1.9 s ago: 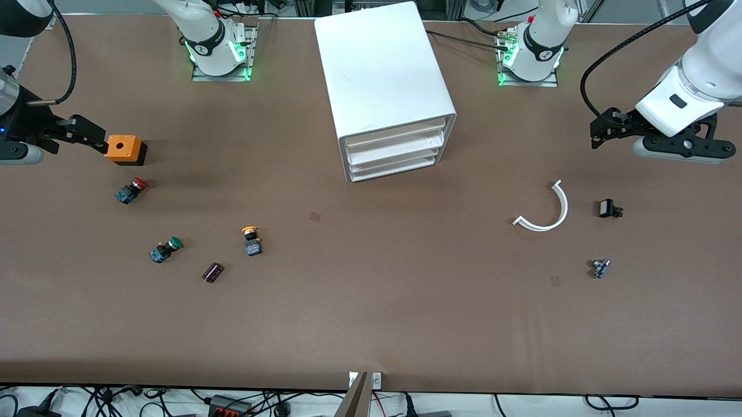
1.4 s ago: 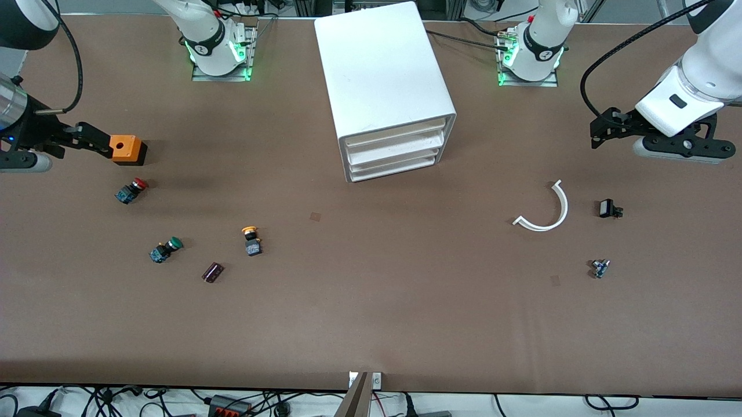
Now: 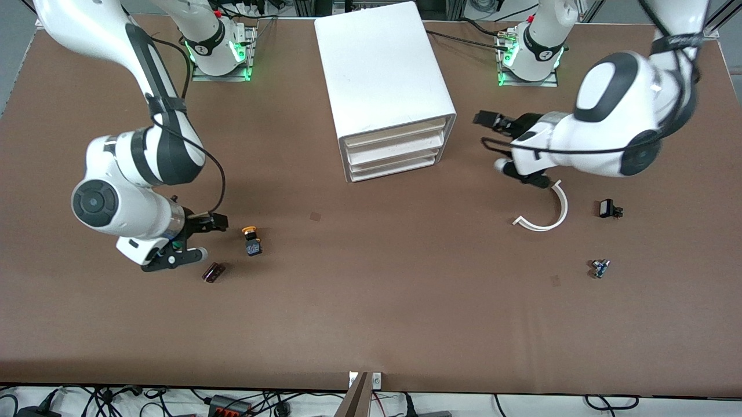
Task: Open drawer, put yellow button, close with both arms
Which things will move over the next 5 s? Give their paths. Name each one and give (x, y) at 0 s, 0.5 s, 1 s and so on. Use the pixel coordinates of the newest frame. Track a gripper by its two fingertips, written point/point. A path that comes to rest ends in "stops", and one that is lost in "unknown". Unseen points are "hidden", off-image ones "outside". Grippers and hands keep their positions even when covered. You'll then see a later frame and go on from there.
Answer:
yellow push button: (252, 240) (252, 240) (252, 240) (252, 240) (252, 240) (252, 240) (261, 244) (272, 250) (322, 218) (378, 182) (396, 171)
white drawer: (394, 125) (394, 125) (394, 125) (394, 125) (394, 125) (395, 128) (399, 142) (403, 158) stops
robot's left gripper: (475, 119)/(503, 131) (443, 135)/(460, 155) (430, 134)/(437, 153) (417, 129)/(419, 140) (412, 128)/(413, 134) (411, 132)/(412, 135) (423, 169)/(423, 172) (432, 186)/(436, 196) (459, 181)/(475, 195) (503, 168)/(538, 176) (545, 176)/(589, 183)
robot's right gripper: (187, 235)/(222, 228) (215, 244)/(247, 236) (227, 246)/(257, 237) (236, 243)/(264, 235) (243, 242)/(260, 237) (244, 245)/(257, 241) (229, 261)/(244, 257) (257, 250)/(273, 243) (327, 200)/(344, 193) (375, 173)/(392, 167) (393, 162)/(408, 157)

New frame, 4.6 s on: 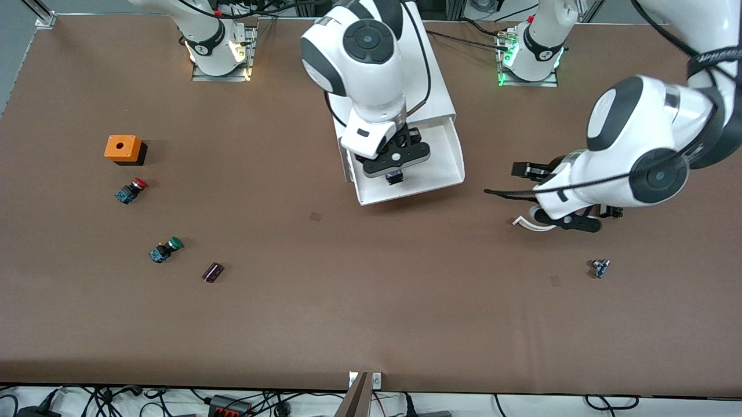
yellow push button: (393, 171) (397, 170) (400, 169) (403, 168) (402, 166) (401, 164) (401, 164) (401, 164) (397, 151) hidden hidden
white drawer: (403, 160) (403, 160) (403, 160) (403, 160) (403, 160) (403, 160) (403, 160) (403, 160) (400, 148) (396, 132) (394, 127)
robot's left gripper: (518, 171)/(556, 178) (549, 176)/(593, 182) (550, 176)/(594, 183) (550, 176)/(594, 182) (533, 185)/(576, 186) (451, 209)/(488, 206) (415, 217)/(450, 213) (410, 208)/(444, 204) (397, 189)/(430, 183) (385, 165)/(418, 161) (382, 154)/(415, 149)
robot's right gripper: (382, 169)/(398, 164) (394, 161)/(409, 157) (393, 165)/(408, 160) (379, 172)/(416, 164) (258, 240)/(300, 237) (156, 267)/(197, 266) (128, 258)/(169, 260) (60, 228)/(105, 231) (40, 185)/(86, 188) (54, 172)/(98, 174) (58, 159)/(103, 160)

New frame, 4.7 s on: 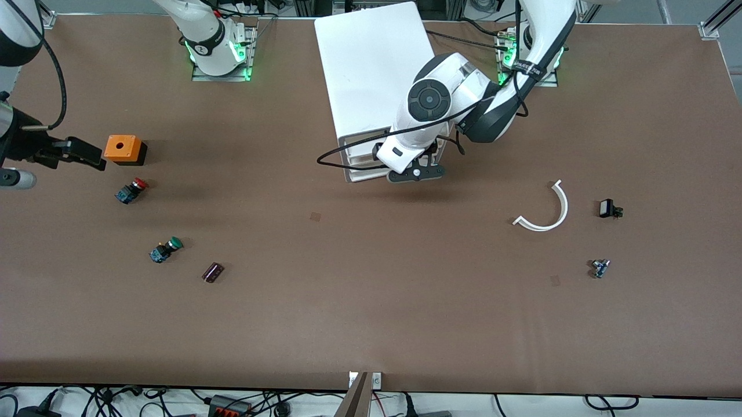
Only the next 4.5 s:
robot's left gripper: (384, 159)/(417, 155) (380, 150)/(413, 145) (387, 153)/(420, 148) (444, 170)/(481, 165) (524, 167)/(567, 168) (589, 158)/(637, 163) (603, 162)/(649, 164) (596, 155)/(642, 157) (594, 153)/(639, 155) (590, 151)/(636, 154)

